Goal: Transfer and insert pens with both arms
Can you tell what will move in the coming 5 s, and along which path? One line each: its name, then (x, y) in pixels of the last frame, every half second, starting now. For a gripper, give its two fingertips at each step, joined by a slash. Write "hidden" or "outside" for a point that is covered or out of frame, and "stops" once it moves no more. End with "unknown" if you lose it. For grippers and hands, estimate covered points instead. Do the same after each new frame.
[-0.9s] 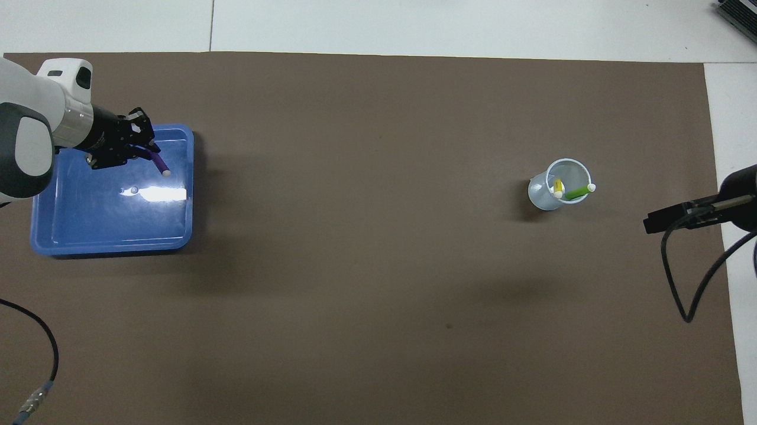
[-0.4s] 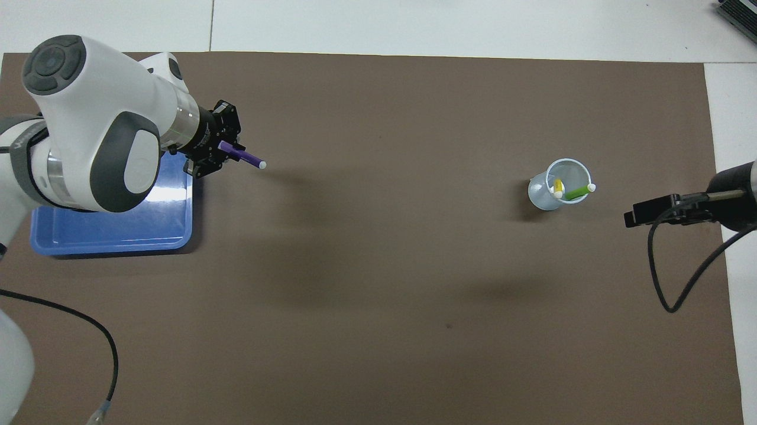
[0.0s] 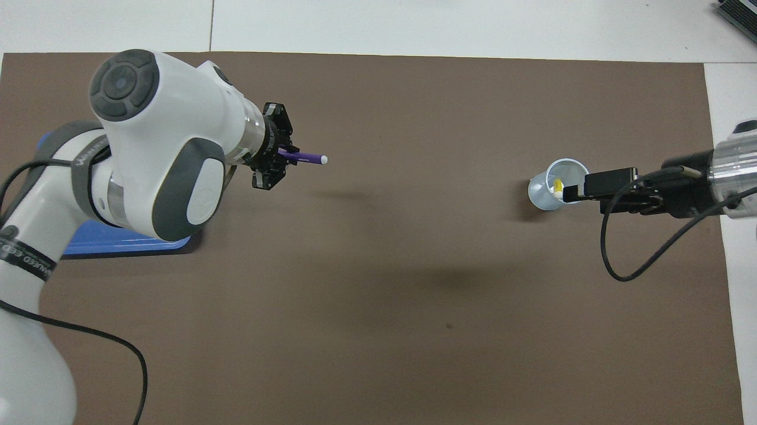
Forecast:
purple pen: (297, 156) (364, 167) (415, 171) (443, 182) (446, 181) (451, 181) (456, 182) (460, 183) (466, 182) (484, 177) (518, 180)
robot's left gripper: (293, 150)/(291, 160) (357, 159)/(358, 169) (410, 165)/(411, 175) (437, 175)/(437, 185) (437, 174)/(437, 185) (443, 175)/(444, 186) (448, 174)/(448, 185) (452, 172)/(453, 183) (452, 168)/(452, 186) (440, 148)/(438, 203) (369, 126)/(362, 181)
robot's right gripper: (600, 207)/(566, 197) (534, 198)/(502, 186) (491, 189)/(459, 178) (478, 188)/(448, 178) (472, 187)/(450, 179) (470, 185)/(451, 179) (467, 183)/(454, 178) (468, 179)/(461, 176) (473, 177)/(466, 174) (505, 173)/(498, 170) (546, 177)/(536, 177)

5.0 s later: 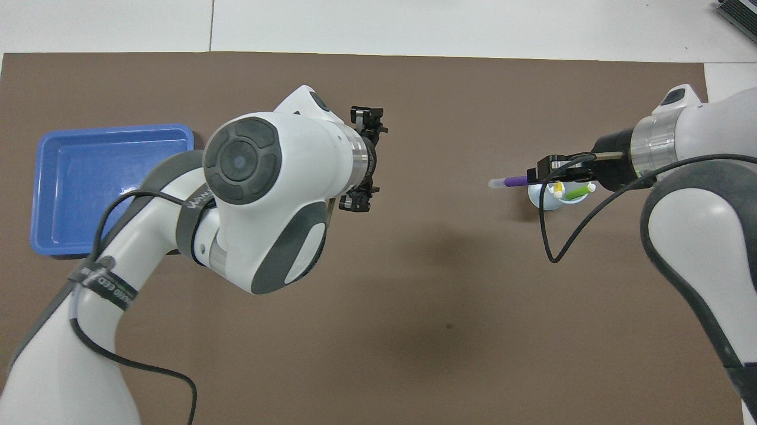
purple pen: (519, 181) (585, 182) (582, 181) (575, 184) (569, 189) stops
green pen: (571, 194) (571, 194) (572, 176) (566, 176) (560, 174) (568, 176) stops
robot's left gripper: (366, 125)/(359, 180) (263, 118)/(243, 172) (183, 134)/(145, 179) (128, 153)/(71, 180) (95, 198)/(29, 214) (112, 208)/(47, 220) (122, 210)/(57, 217) stops
robot's right gripper: (548, 177)/(538, 177) (620, 175)/(610, 178) (605, 172)/(595, 175) (597, 175)/(589, 178) (596, 178)/(575, 184) (635, 172)/(588, 182) (682, 196)/(627, 208) (697, 208)/(639, 220) stops

